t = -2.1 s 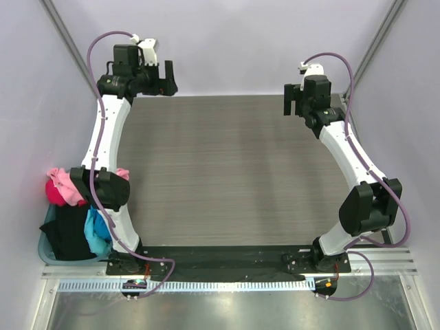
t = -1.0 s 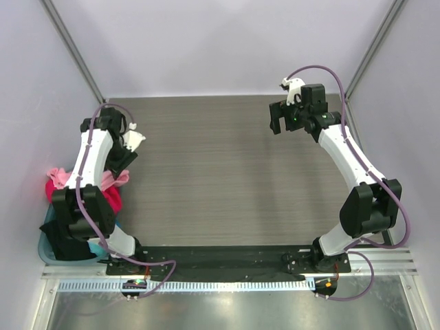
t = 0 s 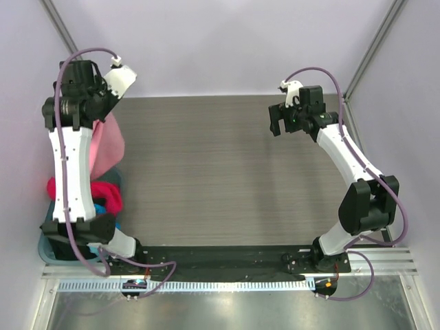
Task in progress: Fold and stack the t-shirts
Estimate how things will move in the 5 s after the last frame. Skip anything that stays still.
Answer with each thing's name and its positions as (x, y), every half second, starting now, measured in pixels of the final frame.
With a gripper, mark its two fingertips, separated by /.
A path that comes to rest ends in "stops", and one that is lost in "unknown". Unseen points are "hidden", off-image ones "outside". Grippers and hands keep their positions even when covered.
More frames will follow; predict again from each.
pink t-shirt: (102, 143) (159, 147) (216, 150) (252, 153) (252, 153) (251, 152) (256, 166) (265, 179) (267, 183) (267, 183) (251, 173)
robot's left gripper: (104, 106)/(104, 106) (193, 85)/(194, 86) (208, 93)/(218, 103) (171, 99)/(183, 105) (173, 102)/(185, 108) (173, 102)/(185, 108) (176, 101)/(188, 108) (211, 165)/(217, 179) (227, 188)/(232, 200) (231, 193)/(231, 194) (186, 153)/(186, 154)
robot's right gripper: (271, 129)/(293, 121) (289, 111)/(313, 106) (285, 130)/(305, 119) (256, 196)/(260, 178) (249, 192)/(252, 174) (255, 166)/(255, 166) (288, 86)/(288, 86) (297, 134)/(297, 134) (297, 135)/(297, 135) (297, 140)/(297, 140) (308, 129)/(308, 129)

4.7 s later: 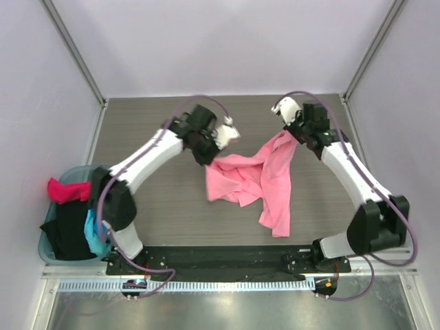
pink t-shirt: (258, 179) (246, 168) (239, 161) (240, 157) stops
robot's left gripper: (212, 165)/(212, 165) (185, 148)/(185, 148) (189, 115)/(192, 122) (177, 135)/(181, 143) (174, 153)/(177, 159) (172, 155)/(175, 160) (174, 152)/(175, 154) (173, 148)/(173, 148) (171, 131)/(171, 131) stops
robot's right gripper: (298, 129)/(298, 129) (304, 126)/(304, 126) (297, 114)/(298, 114) (296, 118)/(302, 116) (294, 122)/(300, 119) (293, 124)/(300, 122) (293, 127)/(300, 124) (294, 128)/(301, 126) (289, 151)/(296, 142) (294, 172)/(298, 163) (296, 169)/(301, 159)

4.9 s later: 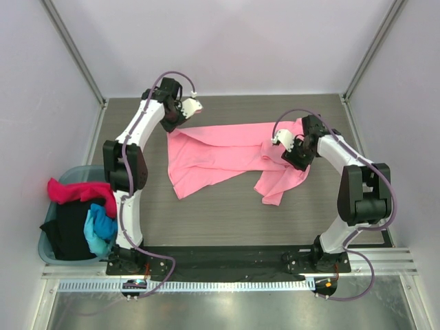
pink t-shirt: (239, 155) (238, 154) (237, 151) (226, 128) (269, 126) (252, 154) (235, 182) (236, 161) (238, 137) (245, 105) (258, 112)
robot's left gripper: (172, 132)/(172, 132) (172, 131)/(172, 131) (169, 127)/(169, 127) (142, 74)/(142, 74) (105, 82)/(105, 82) (78, 69)/(78, 69) (150, 107)/(150, 107) (170, 103)/(170, 103) (171, 89)/(171, 90) (148, 51)/(148, 51) (120, 76)/(121, 76)
robot's right gripper: (296, 168)/(301, 159) (299, 167)/(300, 164) (308, 136)/(308, 136) (350, 67)/(350, 67) outside outside (338, 103)/(338, 103) (318, 99)/(318, 99) (318, 86)/(318, 86) (361, 40)/(361, 40) (408, 70)/(408, 70)

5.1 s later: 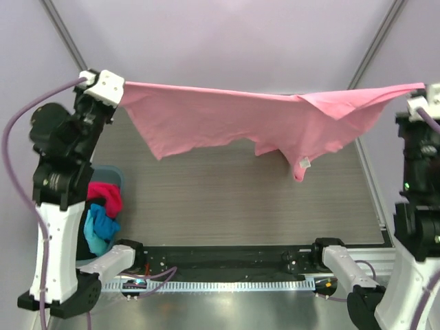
pink t-shirt: (261, 120) (245, 164) (237, 178) (236, 170) (238, 152) (238, 152) (238, 152) (237, 155) (236, 160) (236, 164) (235, 167)
robot's left gripper: (107, 80)/(107, 80) (82, 52)/(82, 52) (156, 103)/(156, 103) (175, 105)/(175, 105) (173, 93)/(173, 93) (174, 92)/(174, 92) (171, 92)/(171, 92) (167, 95)/(167, 96) (165, 106)/(165, 106) (166, 107)/(166, 107) (165, 128)/(165, 128)
robot's right gripper: (424, 81)/(424, 81) outside (343, 105)/(343, 105) (320, 109)/(320, 109) (316, 90)/(316, 90) (315, 100)/(315, 100) (322, 95)/(322, 95) (327, 104)/(327, 104) (323, 127)/(323, 127) (321, 131)/(321, 131) (312, 145)/(312, 145)

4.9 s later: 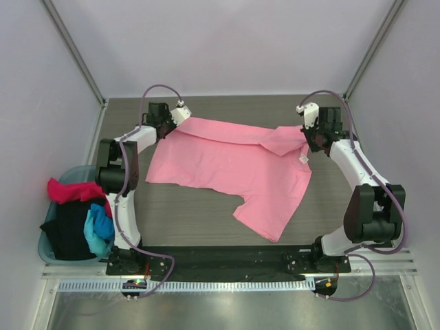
robot's left gripper: (165, 127)/(165, 127) (155, 126)/(161, 134) (154, 94)/(166, 101) (156, 118)/(168, 122) (155, 118)/(167, 122) (154, 120)/(167, 124) (155, 117)/(167, 119) (155, 115)/(167, 117) (156, 111)/(168, 113) (166, 113)/(175, 114) (167, 117)/(174, 117)
robot's right gripper: (313, 144)/(313, 144) (298, 159)/(305, 156) (303, 128)/(312, 126) (309, 124)/(317, 123) (303, 127)/(310, 127) (303, 132)/(310, 132) (303, 131)/(309, 131) (305, 131)/(305, 131) stops

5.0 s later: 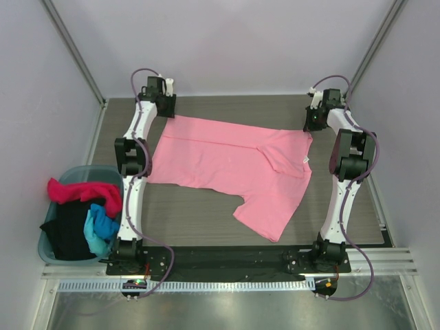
pink t-shirt: (235, 167) (234, 166) (236, 152) (247, 133) (249, 159) (245, 198) (239, 186) (234, 176) (236, 167) (240, 161) (241, 160)
robot's left gripper: (167, 116)/(174, 117) (173, 116)/(174, 116) (170, 100)/(170, 100) (142, 81)/(142, 81) (105, 107)/(105, 107) (146, 124)/(146, 124) (162, 145)/(162, 145) (163, 122)/(164, 123) (168, 117)/(169, 117) (160, 104)/(170, 107) (158, 99)/(168, 102)
robot's right gripper: (304, 131)/(304, 131) (304, 132)/(304, 132) (315, 122)/(315, 122) (352, 94)/(352, 94) (394, 138)/(394, 138) (343, 128)/(343, 128) (310, 153)/(310, 153) (310, 134)/(310, 134) (309, 127)/(309, 127) (308, 117)/(315, 115) (312, 100)/(324, 96)

